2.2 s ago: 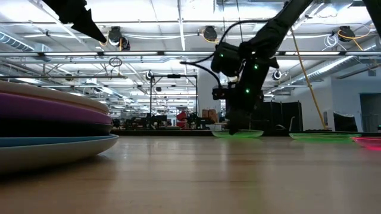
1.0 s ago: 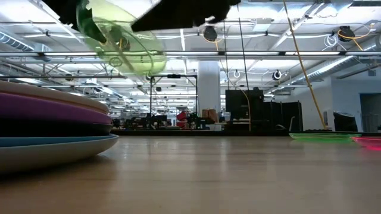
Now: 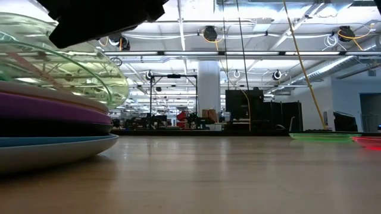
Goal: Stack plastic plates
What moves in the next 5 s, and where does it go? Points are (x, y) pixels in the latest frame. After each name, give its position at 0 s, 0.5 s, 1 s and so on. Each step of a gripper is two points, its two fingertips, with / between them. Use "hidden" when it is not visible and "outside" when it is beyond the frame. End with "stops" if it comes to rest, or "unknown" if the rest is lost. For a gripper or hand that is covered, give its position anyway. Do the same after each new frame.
translucent green plate: (45, 64) (39, 100) (39, 100) (39, 100) (34, 98) hidden hidden hidden hidden hidden hidden
robot's left gripper: (101, 39)/(101, 39) (98, 33)/(98, 32) stops
robot's right gripper: (52, 38)/(52, 38) (39, 26)/(48, 31) (96, 67)/(101, 66) (119, 97)/(119, 97) (119, 108)/(119, 108) (106, 99)/(106, 99) (170, 87)/(170, 87) (302, 100)/(302, 100) (355, 120)/(355, 120) (354, 125)/(363, 124) (363, 148)/(375, 145)

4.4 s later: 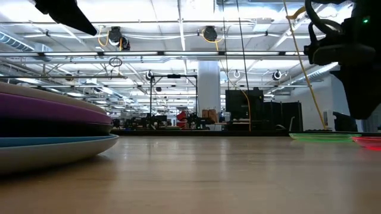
translucent pink plate: (379, 141) (379, 141) (377, 141) (368, 138) (319, 117) (222, 67) (138, 57) (59, 60) (41, 70) (38, 82) (35, 94)
robot's right gripper: (355, 120)/(361, 120) (360, 143)/(373, 141) (368, 154)/(375, 152) (363, 146)/(364, 146) (308, 108)/(308, 108) (216, 39)/(216, 40) (121, 14)/(122, 14) (62, 40)/(62, 40) (54, 34)/(56, 34) (58, 40)/(62, 40) (127, 91)/(129, 87)

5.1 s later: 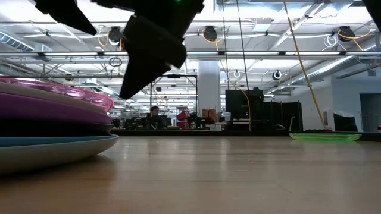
translucent green plate: (325, 137) (325, 137) (325, 137) (325, 137) (325, 137) (325, 137) (325, 137) (322, 137) (296, 132) (207, 89) (117, 65)
robot's left gripper: (97, 33)/(97, 32) (97, 34)/(97, 33) (97, 34)/(97, 33) (98, 36)/(98, 35) (103, 44)/(102, 44) stops
robot's right gripper: (122, 98)/(125, 93) (110, 100)/(113, 97) (204, 117)/(204, 115) (223, 96)/(223, 96) (263, 100)/(263, 100) (293, 119)/(300, 119) (290, 138)/(296, 135) (293, 141)/(295, 140) (277, 131)/(277, 131) (202, 73)/(202, 73) (124, 44)/(124, 44)

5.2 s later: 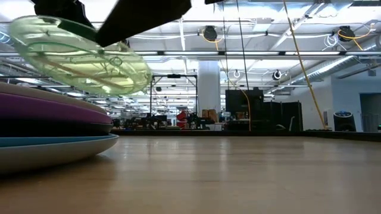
translucent green plate: (80, 56) (68, 71) (56, 85) (49, 94) hidden hidden hidden hidden hidden hidden hidden
robot's left gripper: (104, 42)/(104, 42) (104, 42)/(104, 42) (104, 42)/(104, 42) (104, 42)/(104, 42) (104, 42)/(104, 42) (103, 41)/(102, 41) (100, 37)/(99, 37) (101, 26)/(100, 26) (90, 22)/(84, 21) (90, 48)/(86, 47) (82, 44)/(80, 42)
robot's right gripper: (96, 41)/(96, 41) (62, 33)/(63, 34) (122, 52)/(122, 49) (134, 109)/(134, 108) (110, 93)/(110, 93) (140, 98)/(140, 98) (196, 85)/(196, 85) (241, 56)/(241, 56) (271, 41)/(271, 41) (287, 45)/(287, 45) (296, 45)/(296, 45)

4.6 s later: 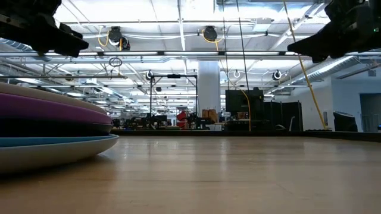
robot's right gripper: (289, 46)/(289, 46) (298, 45)/(298, 45) (297, 57)/(297, 57) (295, 68)/(295, 68) stops

